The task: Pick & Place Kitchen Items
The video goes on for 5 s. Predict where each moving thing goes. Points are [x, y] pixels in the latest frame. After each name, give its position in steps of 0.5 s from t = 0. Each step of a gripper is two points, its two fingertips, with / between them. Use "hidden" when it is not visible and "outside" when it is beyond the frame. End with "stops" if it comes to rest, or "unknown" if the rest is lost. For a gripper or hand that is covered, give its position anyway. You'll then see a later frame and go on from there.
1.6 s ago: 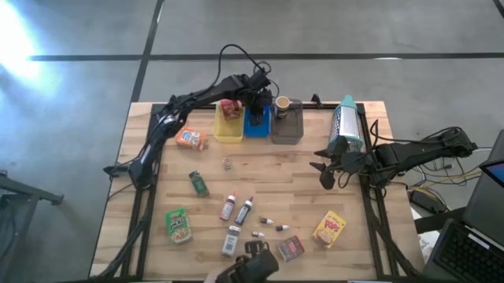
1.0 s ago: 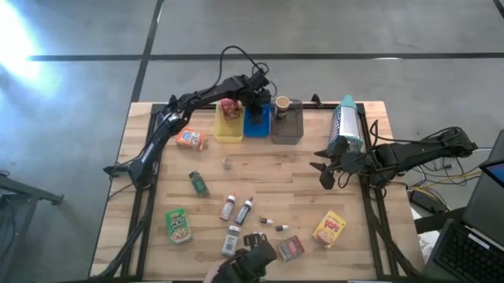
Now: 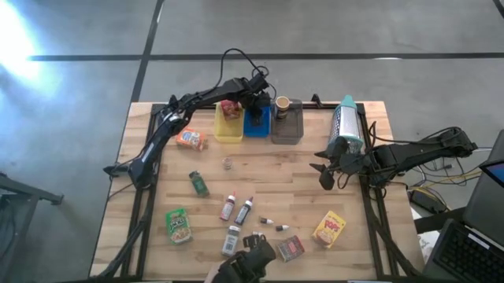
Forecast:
robot's left gripper: [259, 113]/[260, 116] [258, 116]/[258, 118] [259, 113]/[260, 119] [260, 104]/[261, 111] [258, 100]/[259, 106] [255, 102]/[256, 109] [250, 109]/[252, 117] [240, 124]/[241, 131] [219, 131]/[221, 137] [221, 143]/[222, 149] [215, 156]/[216, 161]

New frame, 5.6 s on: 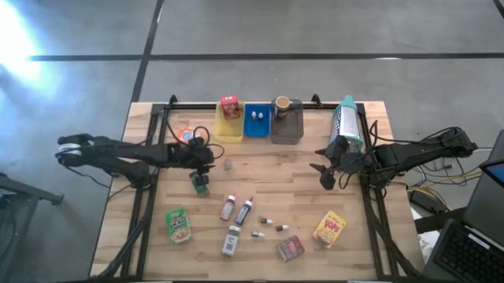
clear glass shaker: [228, 164] [231, 164] [234, 164] [246, 164] [262, 164] [276, 168] stops
robot's left gripper: [214, 160]/[215, 165] [219, 157]/[219, 162] [228, 160]/[228, 165] [242, 159]/[241, 164] [258, 163]/[257, 168] [271, 165]/[270, 171] [266, 160]/[265, 165] [247, 146]/[248, 151] [226, 137]/[230, 147] [221, 141]/[225, 151] [219, 144]/[223, 154]
robot's right gripper: [310, 164]/[315, 153] [309, 164]/[315, 151] [309, 165]/[316, 150] [309, 164]/[315, 151] [310, 163]/[315, 152] [309, 164]/[316, 151] [307, 164]/[314, 150] [305, 164]/[310, 151] [300, 165]/[307, 149] [293, 167]/[298, 152] [284, 171]/[288, 154]

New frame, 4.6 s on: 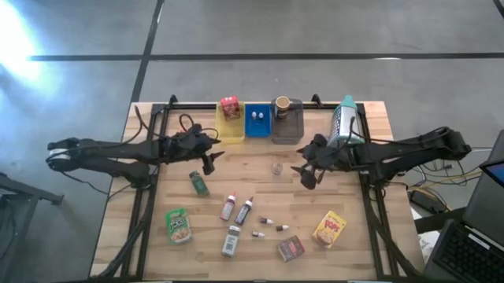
clear glass shaker: [277, 168] [277, 168] [277, 168] [277, 168] [277, 168] [277, 168] [277, 168] [277, 168] [277, 168] [277, 168] [283, 155]
robot's right gripper: [291, 167]/[296, 152] [282, 171]/[286, 154] [277, 174]/[281, 159] [275, 174]/[279, 159] [275, 173]/[279, 160] [275, 170]/[278, 161] [275, 170]/[278, 161] [273, 169]/[276, 161] [274, 169]/[276, 161] [274, 169]/[276, 161] [279, 160]/[282, 152]

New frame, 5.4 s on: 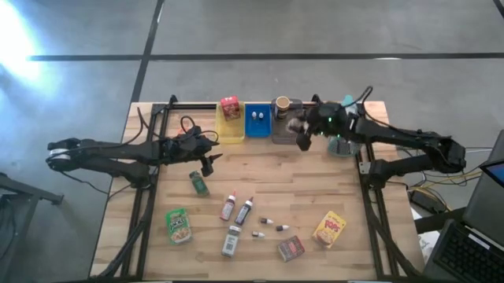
clear glass shaker: [295, 125] [286, 119] [282, 120] [279, 122] stops
robot's right gripper: [289, 127]/[293, 120] [282, 121]/[286, 115] [277, 119]/[282, 114] [275, 123]/[280, 118] [274, 124]/[281, 118] [276, 122]/[283, 117] [280, 123]/[285, 117] [283, 126]/[286, 122] [288, 129]/[289, 128] [289, 137]/[289, 137] [290, 152]/[290, 152]

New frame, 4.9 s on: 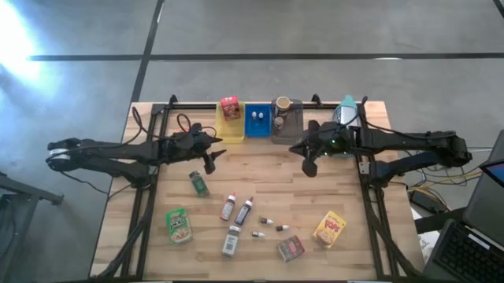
robot's left gripper: [222, 140]/[226, 150] [221, 145]/[224, 155] [197, 130]/[201, 144] [189, 130]/[188, 145] [190, 123]/[182, 136] [192, 126]/[186, 139] [188, 131]/[180, 143] [190, 126]/[183, 142] [189, 131]/[182, 148] [186, 129]/[180, 145] [187, 127]/[182, 143]

